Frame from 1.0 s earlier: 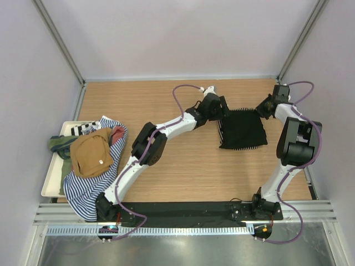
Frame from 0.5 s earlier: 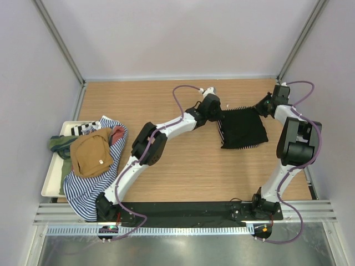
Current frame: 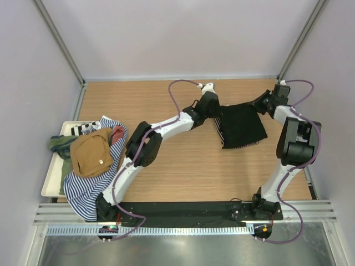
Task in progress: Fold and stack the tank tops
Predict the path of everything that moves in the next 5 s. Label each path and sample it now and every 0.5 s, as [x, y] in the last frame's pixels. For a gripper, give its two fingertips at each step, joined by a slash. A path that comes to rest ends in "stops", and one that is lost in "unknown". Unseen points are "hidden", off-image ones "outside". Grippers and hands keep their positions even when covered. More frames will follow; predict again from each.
folded black tank top: [241, 126] [241, 126] [241, 126] [240, 125] [237, 124] [233, 123] [232, 123] [233, 123] [235, 123] [237, 122] [245, 119]
folded black-and-white striped tank top: [238, 127] [238, 127] [238, 127] [238, 126] [235, 125] [231, 124] [230, 124] [231, 124] [233, 124] [235, 123] [244, 120]
robot's left gripper: [222, 111]/[222, 111] [216, 112]/[225, 111] [215, 105]/[225, 104] [224, 117]/[228, 116] [208, 107]/[220, 105] [177, 115]/[192, 113] [152, 133]/[169, 132] [137, 145]/[155, 145] stops
robot's right gripper: [249, 104]/[250, 105] [251, 106]/[257, 114] [256, 92]/[257, 93] [245, 114]/[245, 114] [243, 100]/[246, 104] [228, 116]/[231, 119] [226, 127]/[229, 131] [221, 123]/[226, 125] [207, 131]/[213, 131] [215, 133]/[220, 134] [228, 132]/[237, 135]

